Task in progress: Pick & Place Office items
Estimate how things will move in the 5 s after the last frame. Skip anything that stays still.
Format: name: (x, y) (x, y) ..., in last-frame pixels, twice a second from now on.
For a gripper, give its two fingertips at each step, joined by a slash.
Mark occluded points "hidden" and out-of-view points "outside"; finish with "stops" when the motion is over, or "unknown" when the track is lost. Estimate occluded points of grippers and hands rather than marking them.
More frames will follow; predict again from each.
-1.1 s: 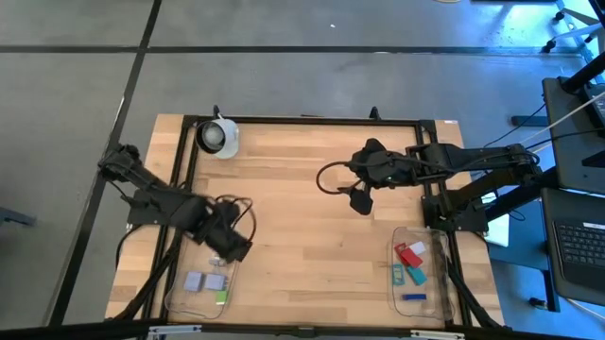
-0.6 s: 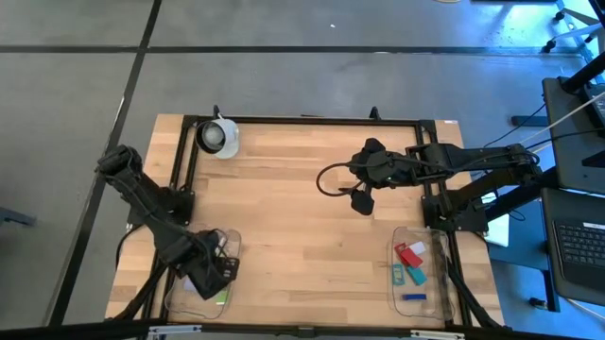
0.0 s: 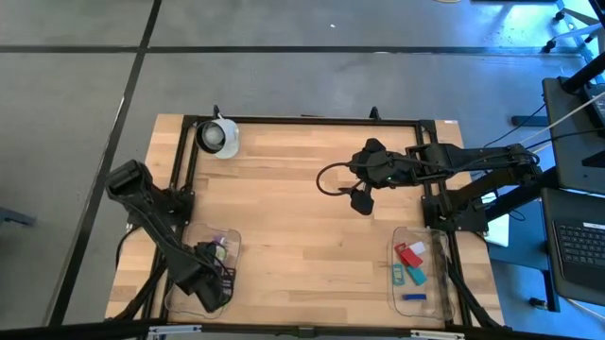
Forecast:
robot's left gripper: (203, 276)/(211, 277) (205, 278)/(216, 280) (210, 272)/(223, 276) (225, 243)/(233, 249) (236, 194)/(243, 204) (227, 176)/(233, 187) (220, 165)/(226, 176) (220, 161)/(226, 172) stops
robot's right gripper: (339, 189)/(346, 166) (339, 189)/(346, 166) (339, 175)/(351, 153) (339, 177)/(350, 155) (335, 178)/(347, 159) (339, 190)/(345, 167) (357, 189)/(363, 168) (377, 187)/(379, 169) (383, 188)/(382, 171) (383, 190)/(381, 174) (383, 178)/(385, 164)

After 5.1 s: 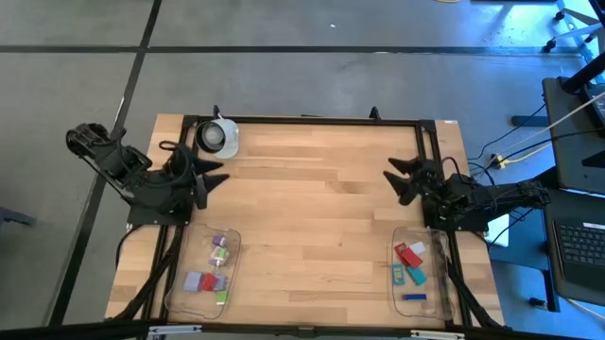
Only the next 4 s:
robot's left gripper: (223, 164)/(229, 174) (245, 178)/(251, 189) (266, 182)/(267, 196) (245, 174)/(245, 186) (228, 165)/(227, 176) (232, 168)/(231, 179) (225, 151)/(230, 157) stops

